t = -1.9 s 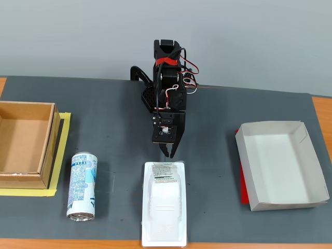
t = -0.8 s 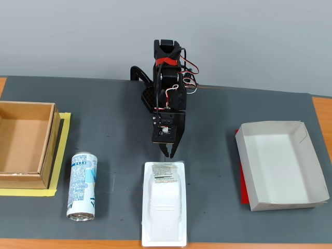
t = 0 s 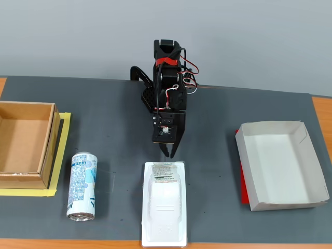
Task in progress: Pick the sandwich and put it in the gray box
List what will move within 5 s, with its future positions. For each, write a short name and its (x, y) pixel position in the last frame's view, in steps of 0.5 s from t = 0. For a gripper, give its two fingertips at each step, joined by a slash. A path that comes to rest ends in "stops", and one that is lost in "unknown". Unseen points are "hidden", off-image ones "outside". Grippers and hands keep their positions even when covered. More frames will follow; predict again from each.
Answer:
gripper: (170, 159)/(170, 159) (171, 159)/(171, 159) (172, 158)/(172, 158) (174, 154)/(174, 154) (176, 162)/(176, 162) (166, 173)/(166, 173) (158, 174)/(158, 174) (166, 176)/(155, 175) (177, 176)/(153, 176) (180, 184)/(156, 185) (179, 192)/(155, 193)

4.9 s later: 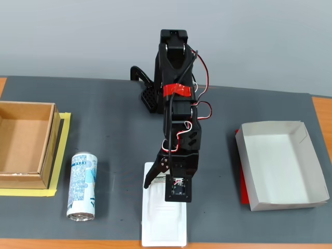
sandwich in white plastic packaging: (164, 203) (165, 204) (165, 204) (165, 204) (178, 203) (232, 186) (274, 169) (295, 158) (305, 154) (299, 161) (294, 168)
gripper: (179, 191)/(155, 193) (177, 193)/(154, 195) (171, 195)/(152, 195) (168, 195)/(162, 195) (177, 190)/(171, 190) (228, 167)/(222, 169) (275, 138)/(272, 141) (301, 130)/(299, 134) (311, 142)/(309, 146) (310, 146)/(309, 150) (308, 146)/(304, 155)

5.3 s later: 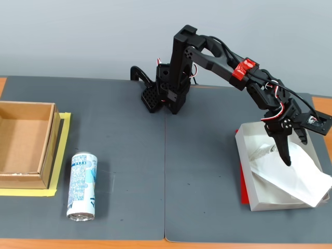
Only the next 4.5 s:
gripper: (302, 147)/(295, 162) (302, 148)/(295, 161) (290, 156)/(290, 156) (228, 170)/(228, 170) (183, 162)/(183, 162) (176, 160)/(176, 160) (171, 158)/(171, 158) stops

